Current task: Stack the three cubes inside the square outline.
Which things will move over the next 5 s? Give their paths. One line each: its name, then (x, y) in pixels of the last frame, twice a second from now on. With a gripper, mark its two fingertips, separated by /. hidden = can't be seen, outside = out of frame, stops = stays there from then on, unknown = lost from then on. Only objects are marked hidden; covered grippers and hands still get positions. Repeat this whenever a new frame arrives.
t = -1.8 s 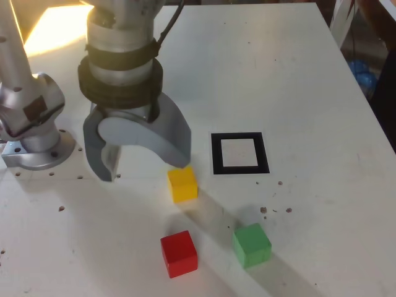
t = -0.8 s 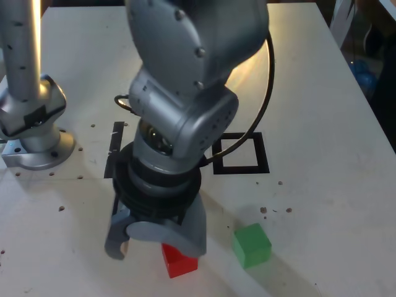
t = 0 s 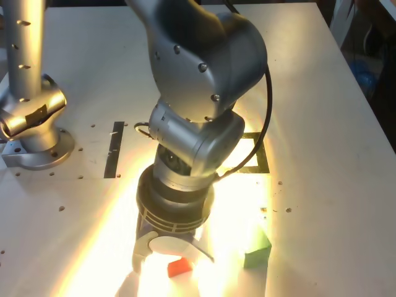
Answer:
red cube: (179, 254) (180, 256) (179, 231) (212, 129) (221, 134) (230, 138) (236, 143) stops
gripper: (195, 262)/(152, 257) (186, 265)/(166, 263) (184, 242)/(171, 241) (217, 139)/(205, 137) (234, 140)/(223, 138) (233, 147)/(222, 145) (263, 153)/(224, 148) (275, 150)/(223, 143) (202, 134)/(147, 127) (210, 168)/(156, 168) (212, 184)/(161, 184)

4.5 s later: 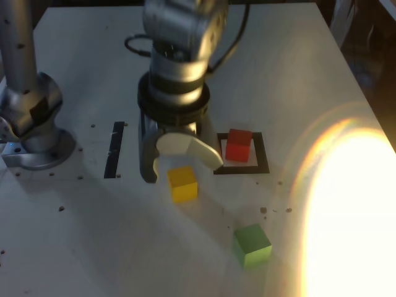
yellow cube: (183, 184) (183, 184) (187, 186) (199, 173) (215, 151) (232, 129) (238, 123) (237, 126) (240, 129) stops
gripper: (210, 168)/(156, 168) (212, 184)/(161, 184) (193, 190)/(170, 190) (187, 190)/(176, 190) (209, 126)/(197, 124) (240, 126)/(229, 123) (239, 133)/(227, 130) (244, 138)/(226, 133) (268, 147)/(226, 136) (273, 137)/(221, 124) (272, 162)/(213, 150)

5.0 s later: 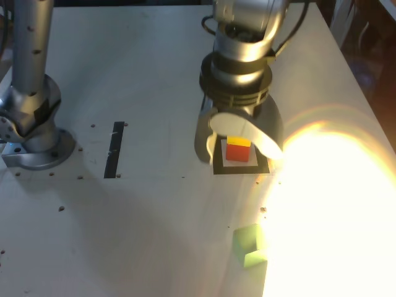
green cube: (252, 246) (252, 246) (252, 246) (252, 246) (257, 247) (250, 203) (239, 144) (234, 99) (242, 107) (242, 108) (241, 110)
gripper: (272, 162)/(213, 150) (276, 203)/(213, 201) (277, 239)/(220, 236) (269, 251)/(229, 248) (239, 246)/(235, 246) (236, 232)/(232, 232) (230, 132)/(226, 131) (228, 104)/(224, 103) (236, 107)/(232, 106) (243, 113)/(228, 109) (270, 122)/(226, 109)

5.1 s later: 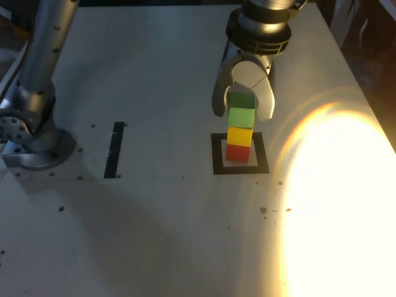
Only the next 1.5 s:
gripper: (274, 122)/(226, 109) (278, 107)/(220, 95) (215, 91)/(157, 76) (159, 128)/(104, 113)

